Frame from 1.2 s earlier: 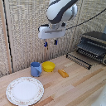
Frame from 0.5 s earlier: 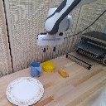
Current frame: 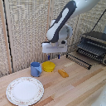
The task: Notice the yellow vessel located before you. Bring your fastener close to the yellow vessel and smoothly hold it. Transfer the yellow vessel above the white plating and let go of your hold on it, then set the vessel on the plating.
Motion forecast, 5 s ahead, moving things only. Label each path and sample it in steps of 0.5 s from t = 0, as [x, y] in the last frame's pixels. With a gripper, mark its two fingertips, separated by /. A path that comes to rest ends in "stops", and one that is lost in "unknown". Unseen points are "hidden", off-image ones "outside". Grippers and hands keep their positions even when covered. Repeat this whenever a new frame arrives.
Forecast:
yellow bowl: [49, 67] [49, 67] [49, 67] [48, 65] [47, 59] [47, 49] [41, 46] [34, 44] [30, 58] [28, 73] [27, 80]
gripper: [59, 58]/[50, 58] [59, 63]/[50, 64] [57, 66]/[49, 67] [55, 66]/[51, 66] [54, 59]/[54, 59] [55, 48]/[54, 48] [50, 39]/[50, 39] [42, 42]/[42, 42] [38, 53]/[38, 53] [36, 72]/[36, 72] [34, 83]/[34, 83]

